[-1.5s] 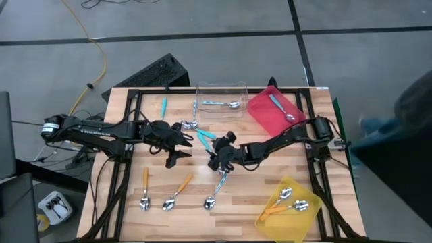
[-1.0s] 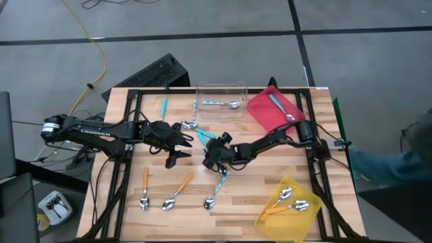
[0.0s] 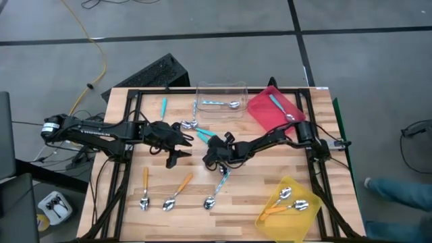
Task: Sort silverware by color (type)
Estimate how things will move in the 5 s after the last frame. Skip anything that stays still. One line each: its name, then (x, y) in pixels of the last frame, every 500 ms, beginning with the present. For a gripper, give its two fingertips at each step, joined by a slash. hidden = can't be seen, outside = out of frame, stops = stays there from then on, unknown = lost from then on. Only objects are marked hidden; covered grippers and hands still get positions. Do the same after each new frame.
teal-handled spoon: (211, 144) (237, 129) (263, 113) (278, 106) (276, 110) (277, 113) (278, 115) stops
robot's left gripper: (192, 147)/(191, 155) (191, 152)/(190, 161) (191, 155)/(190, 164) (192, 154)/(191, 163) (193, 154)/(192, 162) (193, 153)/(192, 161) (193, 153)/(192, 161) (193, 153)/(192, 161) (193, 153)/(192, 161) (194, 153)/(192, 162) (195, 160)/(193, 169)
robot's right gripper: (211, 150)/(212, 148) (213, 142)/(215, 140) (257, 110)/(259, 108) (278, 109)/(280, 108) (272, 110)/(274, 110) (271, 113)/(273, 112) (275, 116)/(277, 115) (274, 117)/(279, 114) (272, 108)/(278, 105) (270, 101)/(275, 98) (265, 116)/(268, 111)

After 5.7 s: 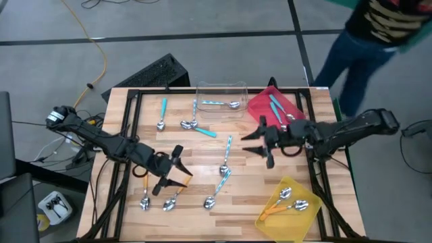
robot's left gripper: (192, 176)/(188, 186) (188, 179)/(183, 189) (178, 161)/(174, 171) (174, 154)/(174, 163) (176, 154)/(177, 163) (177, 156)/(177, 165) (177, 156)/(177, 164) (176, 155)/(177, 164) (177, 167)/(178, 175) (181, 178)/(182, 186) (181, 177)/(183, 185)
robot's right gripper: (242, 149)/(240, 140) (229, 166)/(228, 157) (231, 163)/(229, 153) (231, 163)/(230, 154) (232, 164)/(230, 155) stops

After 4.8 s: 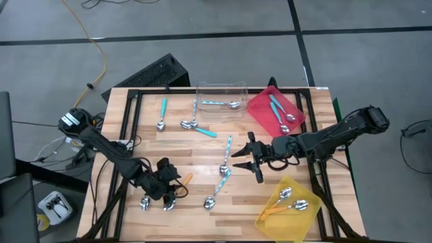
spoon with blue patterned handle: (226, 156) (226, 156) (226, 156) (226, 156) (226, 156) (226, 156) (225, 154) (223, 154) (209, 153) (193, 153) (200, 155)
robot's left gripper: (181, 177)/(183, 185) (181, 176)/(183, 184) (184, 177)/(185, 185) (183, 174)/(184, 183) (182, 173)/(183, 181) (182, 171)/(184, 180) (183, 172)/(184, 180) (185, 171)/(186, 180) (176, 165)/(177, 175) (173, 168)/(174, 178) (176, 164)/(177, 174)
robot's right gripper: (233, 166)/(231, 157) (232, 161)/(231, 152) (223, 150)/(225, 143) (227, 158)/(224, 151) (230, 158)/(226, 152) (232, 157)/(228, 153) (230, 157)/(229, 155) (225, 156)/(224, 155) (208, 154)/(208, 152) (190, 153)/(190, 151) (191, 152)/(190, 150)

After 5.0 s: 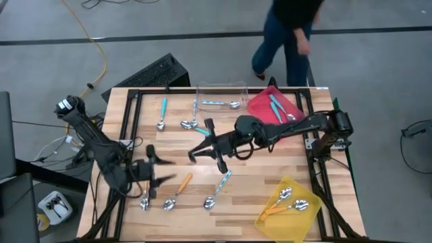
spoon with blue patterned handle: (200, 155) (200, 118) (220, 75) (217, 85) (217, 93) (220, 97) (221, 99) (221, 101) (220, 104) stops
robot's right gripper: (191, 152)/(190, 150) (193, 116)/(193, 114) (219, 76)/(219, 75) (213, 84)/(213, 83) (216, 97)/(216, 96) (220, 101)/(221, 100) (222, 101)/(223, 99) (222, 103)/(222, 99) (224, 100)/(225, 93) (247, 87)/(249, 79) (276, 88)/(277, 79)

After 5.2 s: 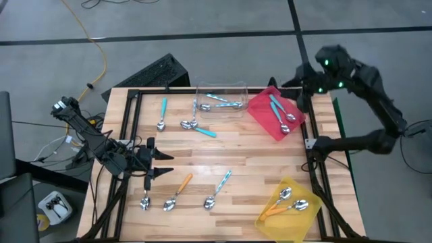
robot's left gripper: (174, 159)/(174, 168) (174, 160)/(174, 169) (175, 158)/(175, 168) (180, 169)/(178, 180) (184, 174)/(182, 184) (183, 177)/(182, 186) (182, 178)/(183, 186) (179, 178)/(182, 186) (180, 179)/(183, 187) (179, 180)/(182, 188) (179, 185)/(180, 186)
robot's right gripper: (279, 96)/(280, 87) (265, 122)/(265, 115) (262, 142)/(258, 134) (274, 162)/(269, 152) (265, 173)/(260, 163) (258, 178)/(253, 167) (254, 178)/(250, 168) (252, 174)/(249, 164) stops

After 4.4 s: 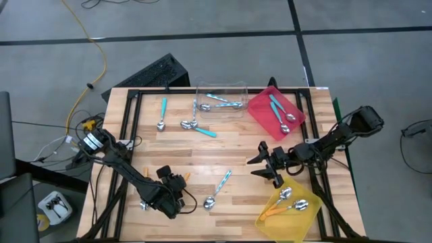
orange-handled spoon: (177, 192) (178, 189) (180, 185) (182, 182) (181, 173) (182, 171) (187, 171) (184, 168) (180, 165) stops
robot's left gripper: (179, 179)/(182, 186) (179, 184)/(181, 187) (183, 181)/(184, 182) (186, 178)/(186, 179) (186, 169)/(186, 171) (186, 168)/(186, 169) (191, 170)/(191, 171) (196, 172)/(196, 174) (186, 167)/(186, 168) (181, 162)/(180, 164) (182, 164)/(181, 165)
robot's right gripper: (251, 173)/(247, 163) (251, 173)/(247, 163) (251, 173)/(247, 163) (251, 172)/(247, 163) (249, 171)/(245, 161) (236, 159)/(234, 149) (230, 162)/(227, 151) (231, 167)/(228, 156) (231, 173)/(228, 162) (208, 174)/(207, 163) (194, 171)/(194, 154)

